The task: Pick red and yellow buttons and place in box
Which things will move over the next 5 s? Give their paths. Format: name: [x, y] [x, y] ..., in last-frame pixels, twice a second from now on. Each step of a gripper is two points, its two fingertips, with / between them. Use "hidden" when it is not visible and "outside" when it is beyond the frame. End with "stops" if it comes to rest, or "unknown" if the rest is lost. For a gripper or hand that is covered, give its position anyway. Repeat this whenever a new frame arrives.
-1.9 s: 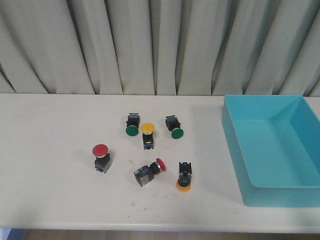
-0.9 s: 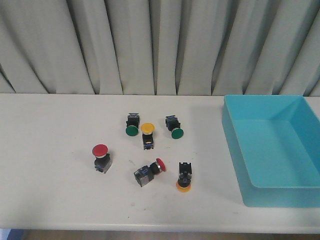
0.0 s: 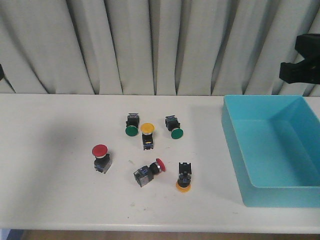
red push button: [102, 158] [102, 158] [102, 158] [102, 158] [102, 158] [102, 158] [103, 149] [148, 129] [180, 128] hidden hidden
robot's left gripper: outside [7, 54]/[29, 58] [74, 81]/[98, 89] [92, 124]/[114, 130] [93, 148]/[113, 154] [97, 153]/[110, 156] [99, 146]/[111, 149] [136, 116]/[148, 114] [168, 119]/[178, 116] [181, 130]/[191, 129] [181, 130]/[191, 130]
robot's right gripper: [299, 45]/[299, 44] [270, 73]/[308, 63] [270, 90]/[309, 79] [270, 95]/[308, 85] [270, 95]/[307, 85] [271, 97]/[307, 88] [272, 98]/[305, 90] [210, 150]/[227, 122] [186, 159]/[202, 128] [183, 155]/[195, 132] [185, 150]/[194, 134]

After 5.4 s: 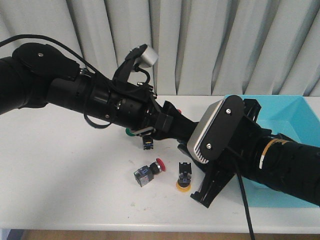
red push button: [189, 127] [212, 130] [236, 132] [259, 135] [257, 142] [254, 150] [253, 155] stops
robot's left gripper: [183, 129]/[195, 133] [162, 116]/[173, 130] [84, 63]/[84, 63] [83, 88]/[83, 88] [83, 87]/[84, 87] [83, 71]/[97, 79] [116, 68]/[139, 75] [129, 106]/[149, 113] [140, 121]/[158, 128] [142, 126]/[160, 134] [145, 127]/[158, 132]
robot's right gripper: [184, 147]/[194, 130] [243, 110]/[257, 103] [272, 112]/[287, 111] [252, 144]/[265, 143] [245, 153]/[262, 152] [253, 121]/[279, 120] [270, 76]/[300, 74] [264, 76]/[292, 72] stops

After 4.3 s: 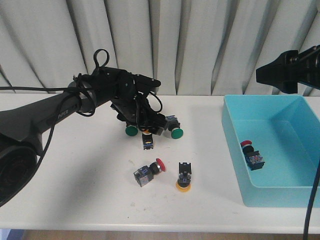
yellow push button: [147, 136] [147, 136] [147, 136] [151, 124] [161, 77] [167, 57] [175, 81] [183, 80] [188, 78] [207, 50] [299, 53]
robot's left gripper: [142, 125]/[160, 132] [143, 127]/[159, 134] [147, 127]/[157, 131] [148, 115]/[159, 119] [154, 58]/[168, 60] [157, 37]/[172, 38] [164, 58]/[178, 61] [172, 57]/[186, 59] [178, 52]/[190, 56] [172, 48]/[188, 58] [71, 7]/[78, 11]
robot's right gripper: [263, 76]/[291, 72] [262, 76]/[290, 73] [262, 77]/[290, 73] [257, 81]/[284, 74] [212, 112]/[230, 90] [189, 102]/[205, 78] [180, 102]/[194, 76] [175, 102]/[187, 75] [176, 90]/[183, 75] [195, 70]/[206, 59] [280, 72]/[295, 70]

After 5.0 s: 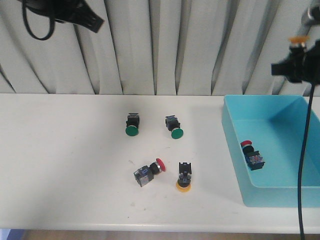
yellow push button: [299, 53] [289, 93] [280, 133] [274, 157] stops
robot's left gripper: [71, 7]/[78, 11] [60, 13]/[60, 13] [59, 15]/[59, 15] [59, 14]/[59, 14] [63, 12]/[63, 12] [64, 11]/[64, 11] [63, 13]/[63, 13] [29, 22]/[29, 22] [4, 197]/[4, 197] outside outside
robot's right gripper: [280, 72]/[295, 70] [274, 131]/[287, 132] [266, 159]/[280, 160] [278, 101]/[302, 101] outside outside stops

